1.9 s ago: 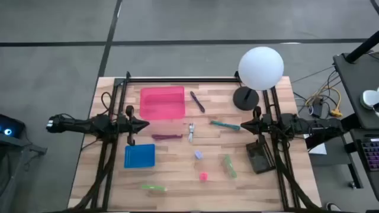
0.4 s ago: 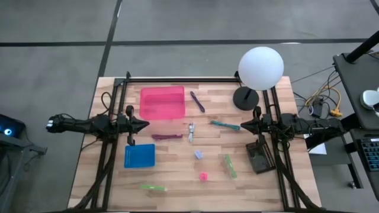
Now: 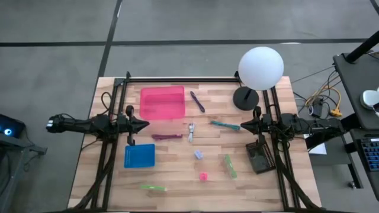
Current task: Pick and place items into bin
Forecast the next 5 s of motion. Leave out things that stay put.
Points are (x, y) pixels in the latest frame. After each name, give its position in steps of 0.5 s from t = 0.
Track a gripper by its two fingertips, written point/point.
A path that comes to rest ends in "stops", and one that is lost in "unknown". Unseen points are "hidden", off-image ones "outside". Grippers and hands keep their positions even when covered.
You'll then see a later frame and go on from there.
robot's left gripper: (150, 125)/(150, 125) (150, 125)/(150, 125) (150, 125)/(150, 125) (150, 125)/(150, 125) (149, 123)/(149, 123) (136, 106)/(136, 106) (135, 102)/(134, 105) (140, 96)/(139, 102) (135, 93)/(134, 99) stops
robot's right gripper: (240, 125)/(240, 125) (240, 125)/(240, 125) (240, 125)/(240, 125) (240, 125)/(240, 125) (241, 122)/(241, 122) (249, 107)/(249, 107) (249, 108)/(249, 107) (249, 107)/(249, 102) (234, 116)/(235, 110) (227, 126)/(229, 120) (227, 132)/(228, 127)

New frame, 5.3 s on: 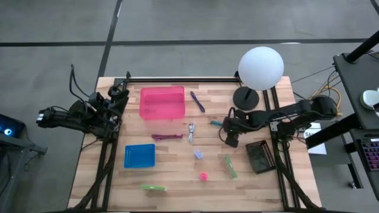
teal bundled cable: (226, 125) (226, 125) (226, 125) (226, 125) (223, 122) (208, 110) (198, 104) (196, 104) (195, 107) (195, 115) (195, 118)
robot's left gripper: (136, 94)/(136, 100) (136, 94)/(136, 100) (136, 94)/(136, 100) (137, 94)/(137, 100) (138, 95)/(137, 101) (142, 97)/(142, 104) (147, 100)/(148, 106) (158, 105)/(158, 111) (169, 104)/(170, 113) (186, 109)/(188, 120) (198, 108)/(200, 119)
robot's right gripper: (228, 132)/(229, 128) (230, 128)/(231, 124) (229, 127)/(230, 123) (231, 127)/(232, 125) (228, 125)/(228, 125) (209, 116)/(209, 116) (198, 110)/(198, 110) (195, 111)/(195, 111) (195, 113)/(195, 113) (195, 122)/(195, 122) (195, 123)/(195, 123)

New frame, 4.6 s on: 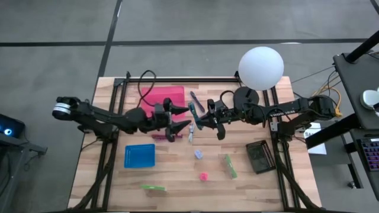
teal bundled cable: (195, 116) (195, 118) (195, 119) (195, 119) (192, 116) (180, 105) (167, 97) (156, 98) (150, 100) (150, 101) (153, 104)
robot's left gripper: (190, 109)/(191, 120) (199, 108)/(200, 119) (199, 110)/(201, 118) (200, 115)/(200, 115) (197, 112)/(197, 113) (183, 100)/(183, 100) (171, 92)/(171, 92) (156, 94)/(157, 94) (150, 96)/(150, 96) (148, 95)/(151, 96) (151, 87)/(155, 89)

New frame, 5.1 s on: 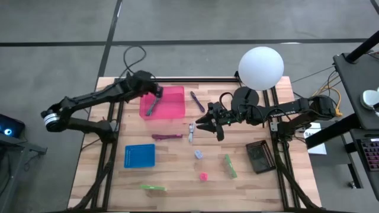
dark purple bundled cable: (197, 102) (197, 102) hidden hidden hidden hidden hidden (197, 98) (190, 96) (178, 92) (174, 91)
robot's left gripper: (153, 81)/(157, 83) (156, 73)/(158, 77) (158, 74)/(160, 78) (154, 74)/(156, 78) (154, 74)/(156, 79) (154, 75)/(156, 79) (154, 75)/(156, 79) (155, 78)/(157, 82) (156, 80)/(158, 83) (161, 83)/(162, 87) (167, 84)/(166, 89)
robot's right gripper: (196, 126)/(195, 122) (194, 112)/(196, 105) (190, 111)/(196, 104) (193, 107)/(200, 103) (195, 111)/(201, 107) (197, 113)/(202, 109) (200, 113)/(203, 111) (202, 112)/(202, 112) (193, 98)/(193, 98) (181, 103)/(181, 103) (179, 99)/(179, 99)

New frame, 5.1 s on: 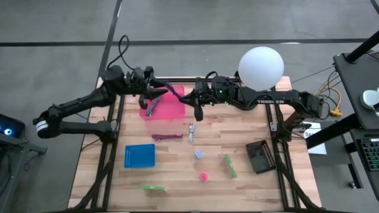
dark purple bundled cable: (174, 91) (174, 91) (175, 90) (175, 88) (160, 93) (154, 104) (156, 105) (158, 106) stops
robot's left gripper: (168, 84)/(168, 89) (176, 85)/(176, 89) (176, 86)/(176, 86) (176, 84)/(176, 84) (161, 91)/(161, 91) (154, 99)/(154, 99) (152, 101)/(154, 102) (160, 95)/(164, 98) (175, 97)/(174, 103) (173, 117)/(173, 123) (170, 129)/(170, 134)
robot's right gripper: (179, 100)/(179, 100) (179, 100)/(179, 100) (179, 100)/(179, 99) (188, 111)/(189, 107) stops

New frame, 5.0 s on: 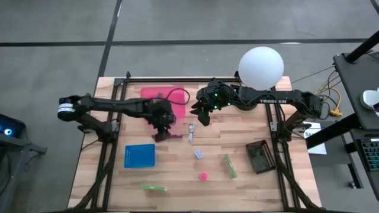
magenta bundled cable: (167, 137) (167, 137) (167, 136) (167, 135) (168, 134) (173, 128) (172, 115) (167, 107) (167, 107) (169, 107) (171, 107)
robot's left gripper: (170, 129)/(170, 134) (170, 132)/(170, 138) (170, 133)/(170, 139) (170, 133)/(170, 137) (170, 135)/(170, 135) (175, 129)/(175, 129) (178, 110)/(178, 111) (166, 103)/(166, 104) (167, 103)/(167, 104) (171, 104)/(170, 104) (175, 104)/(175, 105)
robot's right gripper: (190, 112)/(191, 108) (191, 113)/(192, 109) (193, 114)/(193, 110) (193, 114)/(193, 110) (193, 113)/(193, 110) (194, 113)/(195, 111) (194, 109)/(195, 107) (181, 106)/(181, 103) (179, 111)/(179, 102) (178, 115)/(177, 105) (179, 117)/(177, 107)

